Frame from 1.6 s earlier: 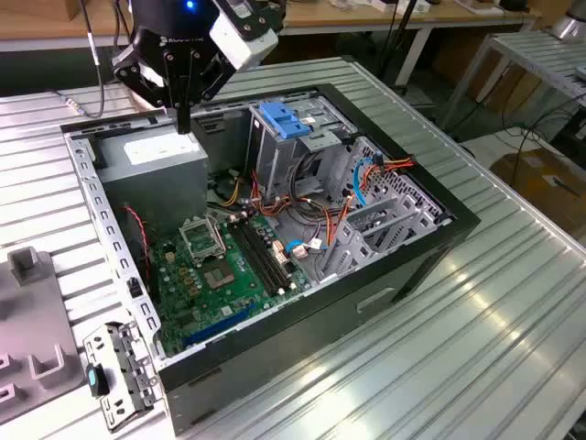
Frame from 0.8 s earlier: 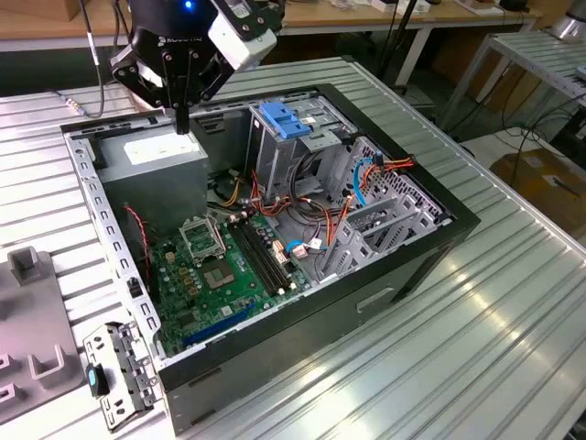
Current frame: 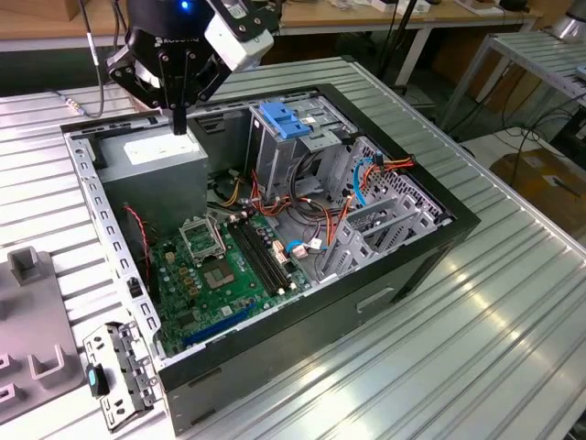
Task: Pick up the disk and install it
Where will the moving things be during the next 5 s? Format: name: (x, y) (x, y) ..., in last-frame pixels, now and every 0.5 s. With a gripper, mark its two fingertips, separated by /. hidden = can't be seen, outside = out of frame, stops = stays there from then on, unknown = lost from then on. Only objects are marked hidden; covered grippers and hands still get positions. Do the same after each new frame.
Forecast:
gripper: (181, 133)/(180, 133) (176, 134)/(175, 134) (171, 135)/(171, 136) (167, 137)/(166, 137) (163, 138)/(162, 138) (159, 139)/(159, 139) (155, 140)/(155, 140) (151, 141)/(150, 141) (147, 142)/(146, 142) (144, 143)/(143, 143) (141, 144)/(140, 144)

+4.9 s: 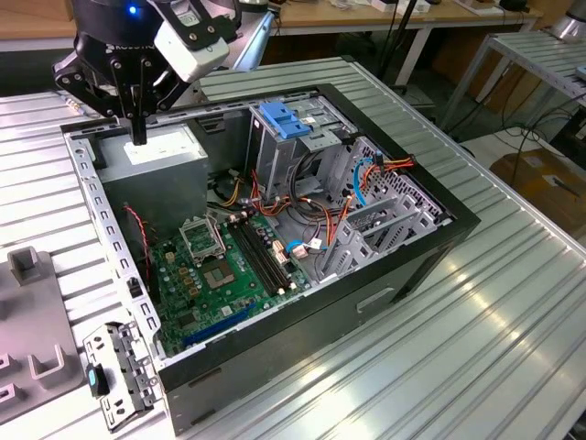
gripper: (141, 144)/(141, 144) (136, 145)/(135, 145) (132, 147)/(131, 147) (127, 148)/(127, 148) (123, 149)/(122, 149) (118, 151)/(118, 151) (115, 152)/(114, 152) (111, 153)/(110, 153) (107, 154)/(106, 154) (101, 156)/(100, 156) (97, 157)/(96, 157)

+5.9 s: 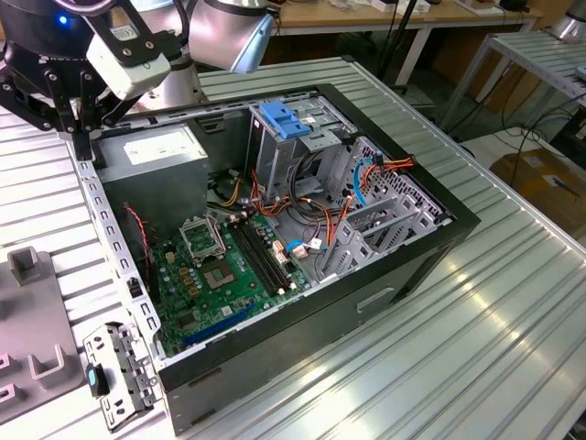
gripper: (89, 159)/(88, 159) (82, 161)/(81, 161) (70, 164)/(70, 164) (37, 173)/(36, 173) (2, 181)/(2, 181) outside outside outside outside outside outside

